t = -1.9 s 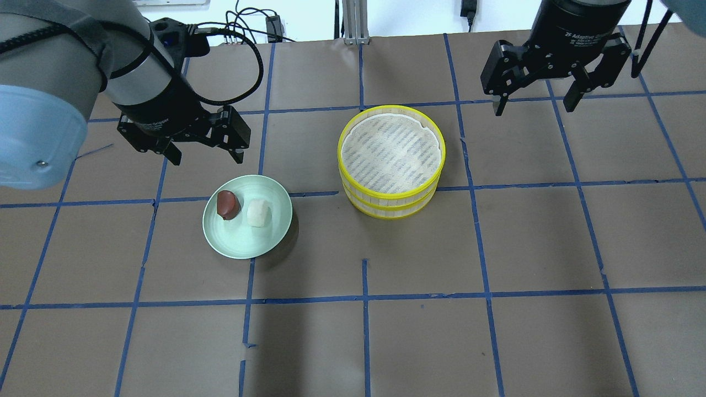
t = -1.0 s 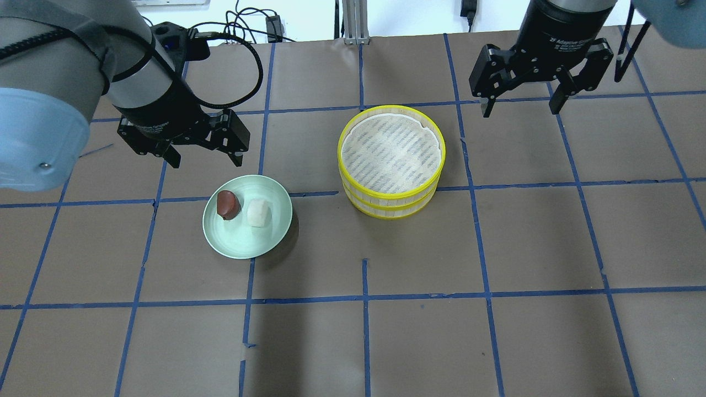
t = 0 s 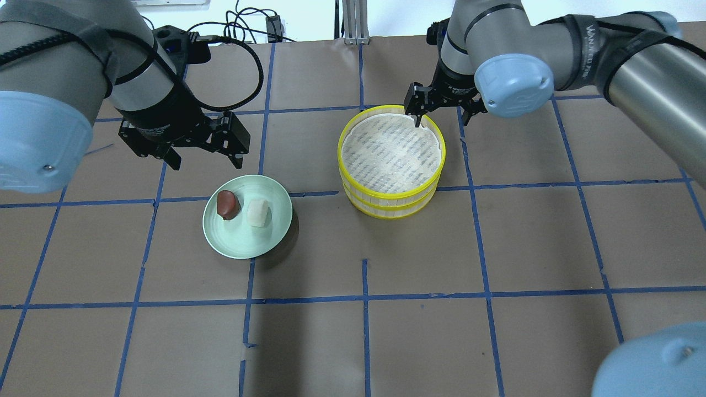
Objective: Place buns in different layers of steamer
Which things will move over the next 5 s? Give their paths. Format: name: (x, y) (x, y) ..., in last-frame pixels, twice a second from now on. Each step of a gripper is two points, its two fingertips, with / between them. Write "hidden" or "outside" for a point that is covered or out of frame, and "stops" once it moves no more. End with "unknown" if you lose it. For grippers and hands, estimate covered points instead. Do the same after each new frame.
yellow-rimmed steamer tier: (392, 157) (392, 157) (391, 157) (389, 157) (399, 148) (450, 130) (539, 143) (614, 157) (617, 161) (609, 162) (583, 160)
white bun: (257, 213) (257, 213) (257, 213) (257, 213) (257, 213) (257, 213) (257, 213) (257, 213) (257, 213) (258, 207) (262, 186)
robot's left gripper: (182, 166)/(238, 164) (182, 165)/(239, 163) (182, 161)/(239, 159) (184, 159)/(240, 157) (191, 167)/(245, 165) (209, 164)/(259, 160) (230, 176)/(273, 173) (228, 194)/(269, 194) (231, 198)/(271, 197) (238, 206)/(272, 206) (257, 210)/(263, 210)
robot's right gripper: (418, 123)/(462, 122) (415, 145)/(454, 145) (418, 150)/(451, 150) (431, 151)/(442, 151) (441, 146)/(445, 146) (500, 126)/(504, 126) (612, 123)/(616, 123) (661, 146)/(665, 146) (666, 149)/(670, 149) (659, 152)/(663, 152) (620, 153)/(624, 152)

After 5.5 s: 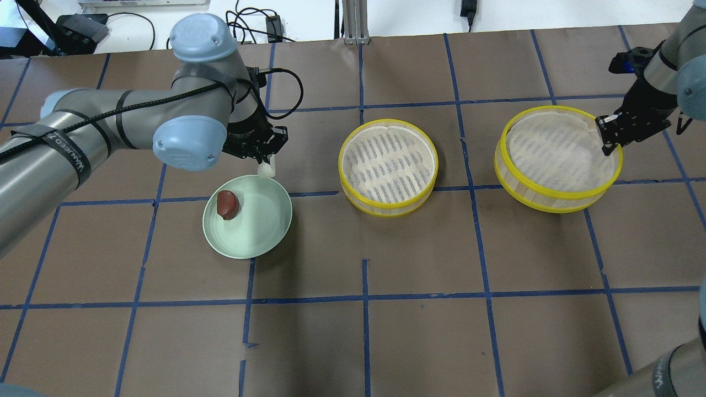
yellow-rimmed steamer tier: (558, 159) (558, 159) (558, 159) (557, 160) (557, 159) (551, 154) (500, 139) (433, 143) (398, 145) (387, 149) (386, 152)
white bun: (266, 167) (306, 149) (355, 147) (380, 151) (372, 173) (369, 174) (367, 175) (366, 175) hidden hidden hidden
robot's left gripper: (263, 165)/(267, 164) (302, 147)/(305, 145) (360, 146)/(363, 145) (374, 152)/(388, 143) (362, 153)/(399, 132) (330, 148)/(369, 137) (270, 157)/(310, 155) (237, 183)/(277, 183) (222, 190)/(263, 192) (218, 196)/(258, 198) (214, 200)/(253, 203)
robot's right gripper: (605, 152)/(609, 152) (605, 152)/(608, 151) (605, 152)/(608, 152) (604, 153)/(608, 153) (604, 154)/(608, 153) (602, 149)/(606, 149) (558, 139)/(562, 139) (489, 144)/(493, 145) (447, 150)/(451, 151) (438, 156)/(442, 157) (436, 161)/(440, 161)

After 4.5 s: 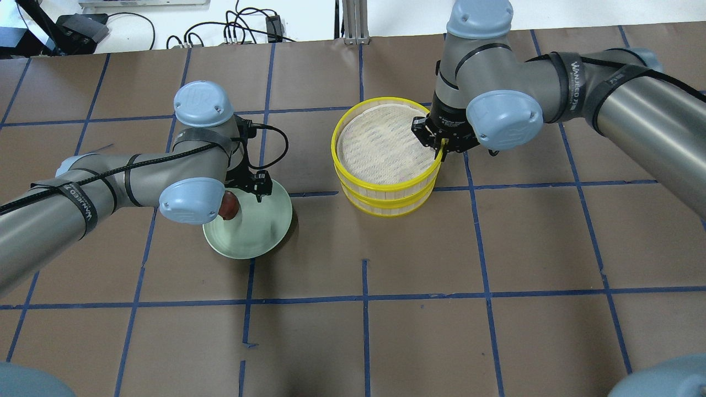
reddish-brown bun: (227, 205) (227, 205) (230, 206) (234, 200) (225, 166) (237, 147) (258, 144) (282, 144) (321, 134) (359, 126) (383, 130)
robot's left gripper: (218, 196)/(258, 198) (214, 200)/(253, 203) (223, 206)/(245, 207) (231, 192)/(234, 192) (223, 164)/(225, 164) (233, 143)/(235, 143) (255, 143)/(257, 142) (278, 143)/(280, 143) (323, 131)/(325, 129) (367, 129)/(372, 126) (362, 144)/(394, 116)
robot's right gripper: (438, 156)/(442, 157) (436, 161)/(440, 161) (436, 157)/(439, 158) (436, 159)/(440, 159) (436, 163)/(440, 163) (436, 159)/(440, 160) (436, 160)/(441, 161) (434, 158)/(447, 160) (455, 109)/(503, 115) (496, 95)/(559, 99) (495, 113)/(558, 111)

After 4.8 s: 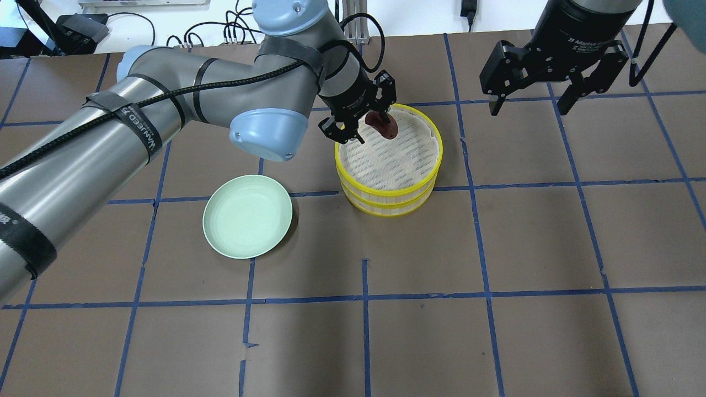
reddish-brown bun: (381, 124) (385, 138) (389, 153) (393, 164) stops
robot's left gripper: (362, 139)/(385, 121) (363, 143)/(398, 111) (347, 126)/(389, 106) (263, 114)/(307, 104) (189, 151)/(242, 146) (175, 161)/(231, 156) (175, 160)/(232, 155) (164, 166)/(222, 162) (160, 164)/(218, 160) (160, 162)/(218, 159) (160, 153)/(216, 150)

